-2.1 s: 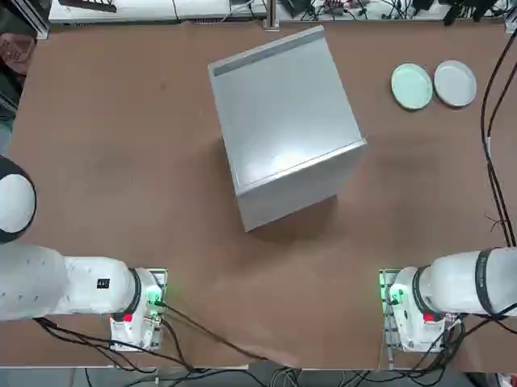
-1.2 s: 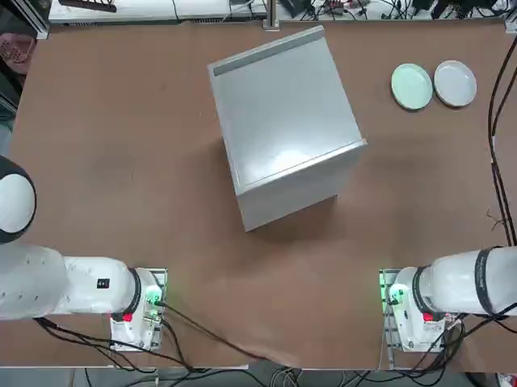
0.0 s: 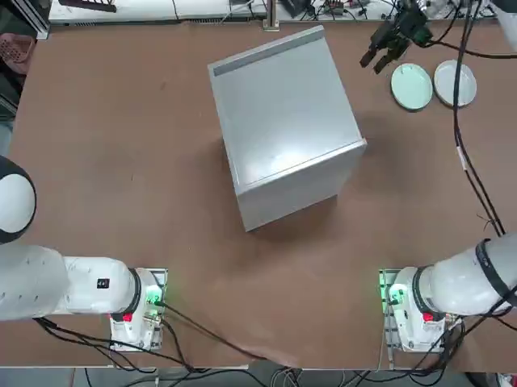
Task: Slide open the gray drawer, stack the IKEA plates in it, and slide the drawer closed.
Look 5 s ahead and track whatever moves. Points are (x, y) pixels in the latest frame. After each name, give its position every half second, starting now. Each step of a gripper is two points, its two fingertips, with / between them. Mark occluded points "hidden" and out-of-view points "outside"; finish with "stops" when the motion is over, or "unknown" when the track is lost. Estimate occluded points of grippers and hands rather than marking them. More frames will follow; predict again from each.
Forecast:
gray wooden drawer: hidden hidden hidden hidden hidden hidden hidden (336, 111) (343, 109) (355, 105) (368, 101)
right gripper: (363, 65)/(376, 72) (347, 76)/(361, 82) (343, 84)/(358, 92) (343, 85)/(354, 96) (340, 86)/(348, 100) (341, 87)/(349, 103) (347, 86)/(355, 101) (353, 86)/(361, 98) (364, 84)/(372, 95) (378, 82)/(386, 92) (393, 80)/(401, 89)

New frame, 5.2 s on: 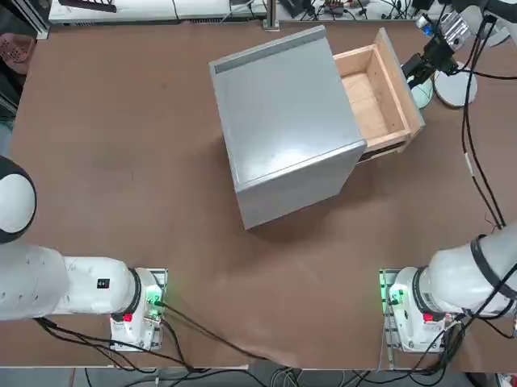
mint green plate: (412, 86) (412, 86) (412, 86) (412, 86) (412, 86) (412, 86) (412, 86) (412, 86) (411, 86) (412, 84) (421, 66)
right gripper: (400, 79)/(408, 88) (415, 76)/(424, 85) (430, 74)/(440, 82) (440, 73)/(452, 82) (437, 78)/(449, 93) (428, 87)/(440, 103) (421, 94)/(432, 108) (420, 95)/(429, 108) (422, 99)/(424, 107) (425, 98)/(425, 103) (437, 78)/(439, 83)

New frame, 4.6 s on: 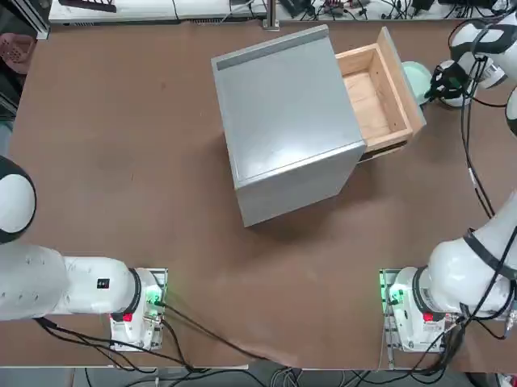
mint green plate: (412, 84) (424, 60) (435, 36) (445, 22) (415, 38) (386, 61) (372, 78) (360, 108) (360, 114) stops
right gripper: (426, 97)/(426, 102) (441, 71)/(443, 77) (455, 46)/(460, 52) (468, 29)/(474, 35) (439, 41)/(445, 46) (410, 59)/(415, 65) (395, 73)/(400, 77) (382, 81)/(392, 85) (383, 69)/(402, 73) (416, 45)/(439, 51) (453, 39)/(475, 49)

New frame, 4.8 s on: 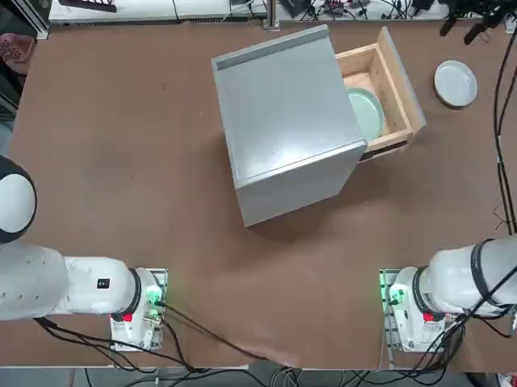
white plate: (456, 83) (456, 83) (456, 83) (456, 83) (456, 83) (456, 83) (457, 84) (456, 86) (454, 83) (455, 57) (448, 26)
right gripper: (443, 34)/(467, 43) (463, 44)/(484, 56) (473, 70)/(492, 83) (469, 88)/(487, 100) (468, 94)/(483, 107) (466, 99)/(479, 110) (465, 101)/(473, 109) (465, 102)/(470, 108) (468, 95)/(472, 101) (472, 66)/(478, 71) (467, 34)/(474, 39)

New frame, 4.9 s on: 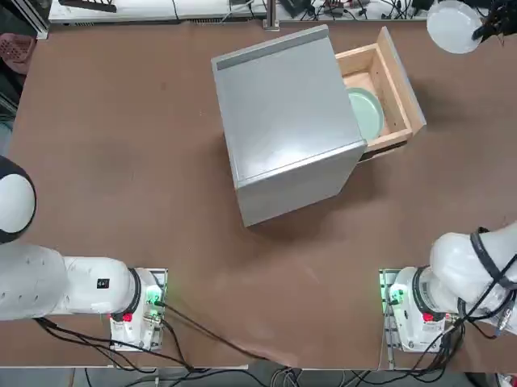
gray wooden drawer: (377, 98) (377, 98) (377, 98) (377, 98) (377, 98) (377, 98) (377, 98) (377, 98) (377, 98) (373, 100) (363, 103)
white plate: (455, 27) (429, 23) (405, 36) (386, 61) (375, 79) (363, 97) (359, 109) (360, 113) (360, 113) (360, 113) hidden
right gripper: (473, 36)/(481, 41) (449, 28)/(455, 33) (426, 34)/(431, 38) (406, 51)/(412, 54) (394, 59)/(405, 59) (382, 66)/(397, 65) (388, 58)/(407, 54) (415, 48)/(435, 42) (426, 61)/(437, 57) (412, 73)/(417, 72) (395, 76)/(400, 76)

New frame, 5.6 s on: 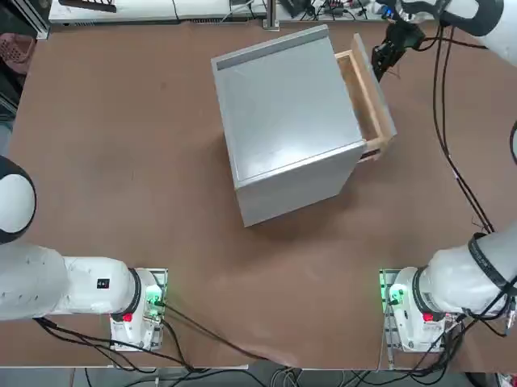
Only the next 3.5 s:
gray wooden drawer: (351, 106) (335, 111) (323, 115) hidden hidden hidden hidden hidden
right gripper: (374, 81)/(378, 81) (358, 86)/(362, 87) (345, 90)/(349, 91) (343, 88)/(347, 89) (341, 86)/(345, 88) outside outside outside

